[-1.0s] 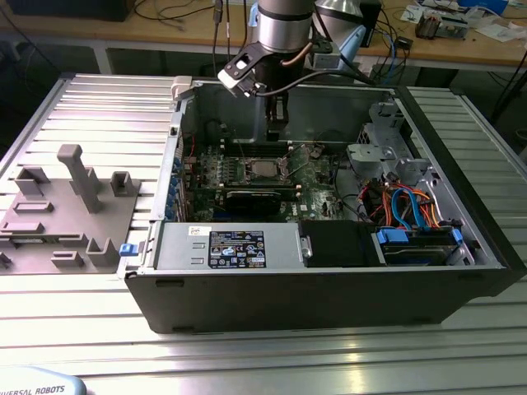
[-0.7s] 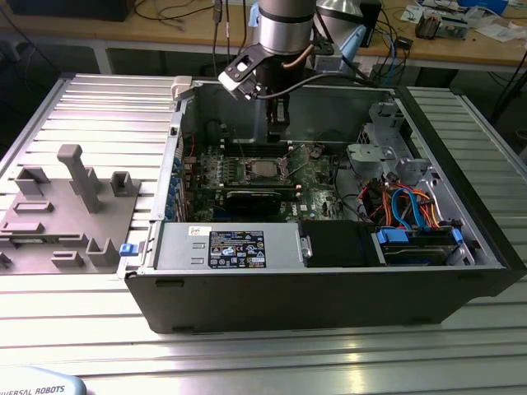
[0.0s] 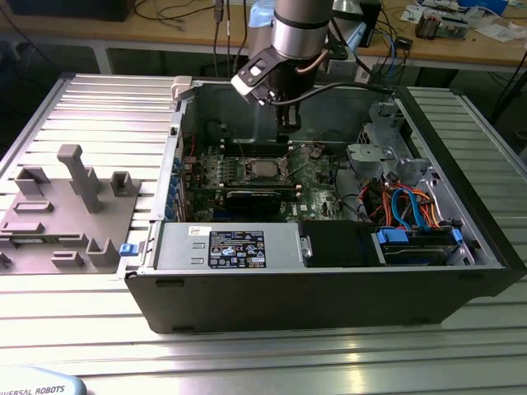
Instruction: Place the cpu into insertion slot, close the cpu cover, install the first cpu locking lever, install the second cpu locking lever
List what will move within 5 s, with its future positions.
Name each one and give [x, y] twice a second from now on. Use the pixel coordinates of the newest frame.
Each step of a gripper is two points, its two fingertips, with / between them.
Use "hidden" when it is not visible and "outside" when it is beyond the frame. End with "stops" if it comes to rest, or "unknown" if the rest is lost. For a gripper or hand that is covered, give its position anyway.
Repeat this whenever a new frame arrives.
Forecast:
gripper: [281, 141]/[281, 141] [287, 143]/[287, 143] [294, 144]/[294, 144] [297, 145]/[297, 144] [304, 146]/[304, 145] [310, 147]/[310, 146] [316, 148]/[316, 148] [319, 151]/[319, 150] [319, 153]/[319, 153] [319, 156]/[319, 155] [316, 156]/[316, 156]

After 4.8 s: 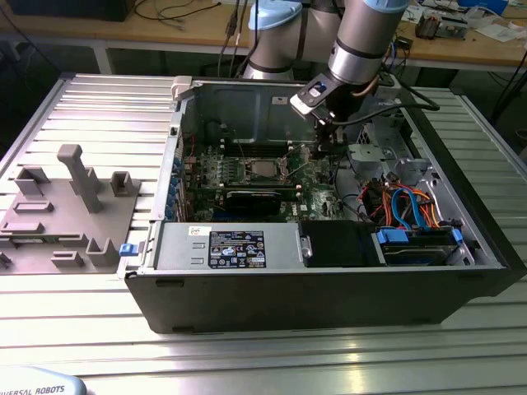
metal cpu locking lever: [296, 170] [293, 168] [290, 166] [287, 164] [284, 162] [281, 163] [278, 164] [276, 166] [274, 167] [272, 169] [270, 172]
gripper: [318, 156]/[318, 156] [313, 156]/[313, 156] [308, 156]/[308, 156] [302, 156]/[301, 156] [296, 156]/[296, 156] [290, 156]/[290, 156] [287, 157]/[286, 156] [282, 158]/[282, 158] [277, 161]/[277, 160] [267, 163]/[267, 163] [260, 165]/[260, 165]

